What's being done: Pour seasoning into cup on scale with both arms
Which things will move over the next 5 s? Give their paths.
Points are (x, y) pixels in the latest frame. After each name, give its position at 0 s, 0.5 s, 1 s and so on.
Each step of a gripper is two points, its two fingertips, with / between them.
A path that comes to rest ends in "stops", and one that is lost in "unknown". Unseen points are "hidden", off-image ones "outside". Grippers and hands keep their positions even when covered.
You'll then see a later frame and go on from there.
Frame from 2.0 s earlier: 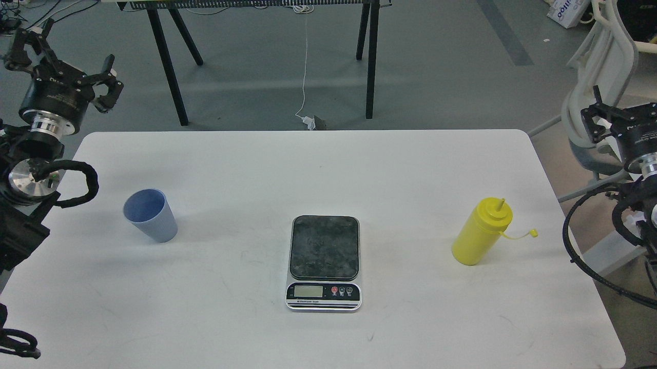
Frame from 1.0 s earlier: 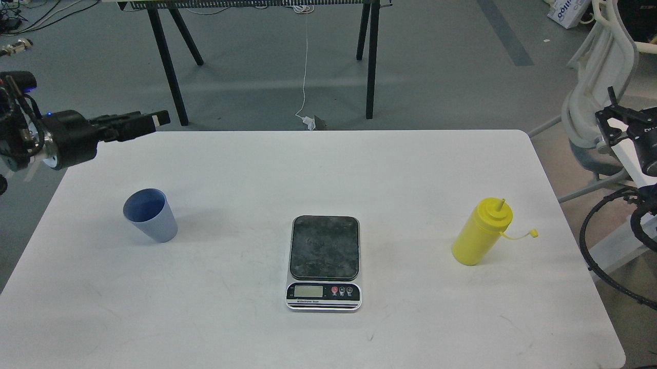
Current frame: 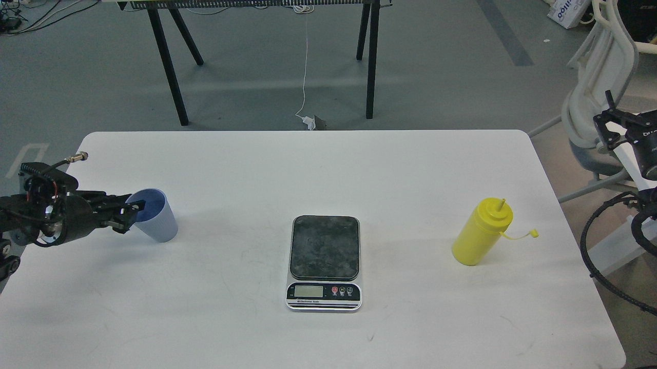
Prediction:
blue plastic cup: (151, 215) (185, 172) (277, 190) (314, 228) (331, 234) stops
yellow squeeze bottle: (483, 232) (483, 232) (483, 232) (483, 232) (483, 232) (483, 232) (483, 232) (483, 232) (478, 228) (473, 223) (469, 217)
robot's left gripper: (142, 204)/(140, 203) (164, 169)/(162, 169) (288, 173)/(287, 171) (315, 214)/(314, 211) (334, 232)/(325, 211) (343, 170)/(317, 148) outside/(245, 18) outside outside/(138, 9) outside/(126, 12) outside/(127, 15)
robot's right gripper: outside/(615, 90) outside/(617, 91) outside/(635, 92) outside/(645, 94) outside/(644, 95) outside/(644, 113) outside/(629, 187) (558, 254)/(512, 272) (520, 249)/(476, 260) (488, 226)/(448, 236) (476, 194)/(461, 197)

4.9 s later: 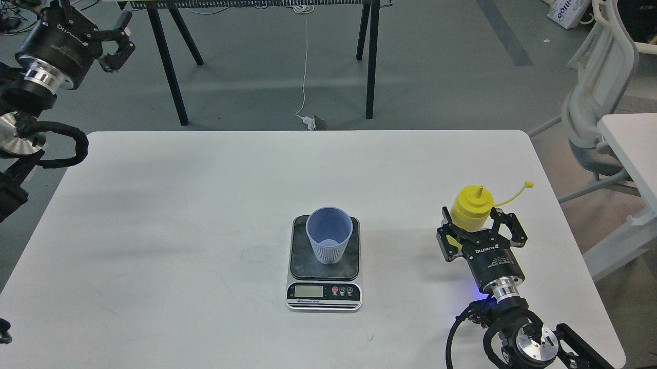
yellow squeeze bottle: (468, 218) (466, 145) (462, 47) (371, 62) (333, 116) (325, 143) (379, 97) (447, 101) (468, 191) (443, 226) (448, 238)
robot's left gripper: outside/(127, 13) outside/(126, 19) outside/(121, 31) (110, 11)/(154, 52) (105, 21)/(150, 60) (105, 18)/(151, 57) (103, 14)/(149, 54) (112, 17)/(156, 58) (115, 19)/(158, 60) (113, 17)/(157, 59) (110, 15)/(154, 57)
robot's right gripper: (475, 197)/(458, 200) (509, 162)/(494, 166) (483, 24)/(470, 39) (298, 77)/(305, 84) (307, 133)/(315, 129) (308, 176)/(316, 169) (331, 107)/(338, 108) (438, 82)/(433, 93) (474, 178)/(463, 184) (442, 204)/(429, 208) (466, 220)/(424, 234)

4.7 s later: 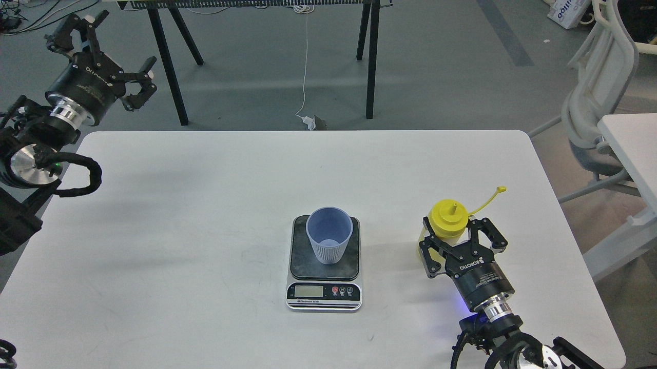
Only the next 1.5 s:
yellow squeeze bottle: (442, 233) (454, 244) (462, 248) (462, 248)
robot's right gripper: (449, 206)/(433, 212) (477, 220)/(433, 234) (529, 284)/(486, 302) (635, 194)/(579, 213)

